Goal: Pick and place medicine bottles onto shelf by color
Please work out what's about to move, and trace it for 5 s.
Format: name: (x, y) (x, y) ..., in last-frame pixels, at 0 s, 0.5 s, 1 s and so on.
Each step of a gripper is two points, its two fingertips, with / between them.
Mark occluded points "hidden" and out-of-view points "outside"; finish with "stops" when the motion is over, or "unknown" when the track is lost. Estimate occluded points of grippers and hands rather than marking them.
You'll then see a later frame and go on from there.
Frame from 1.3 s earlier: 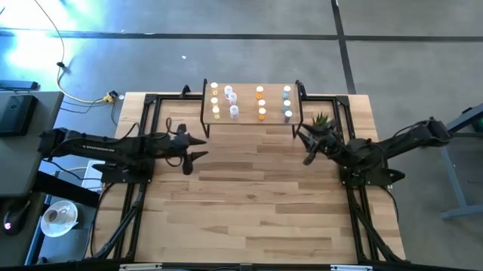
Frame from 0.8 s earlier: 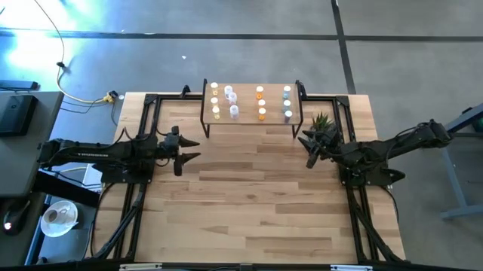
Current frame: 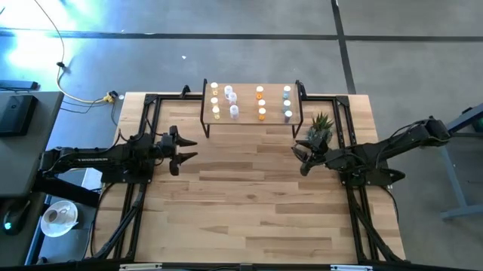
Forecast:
robot's right gripper: (291, 147)/(295, 141) (295, 148)/(298, 141) (296, 155)/(298, 149) (299, 155)/(301, 148) (302, 155)/(303, 148) stops

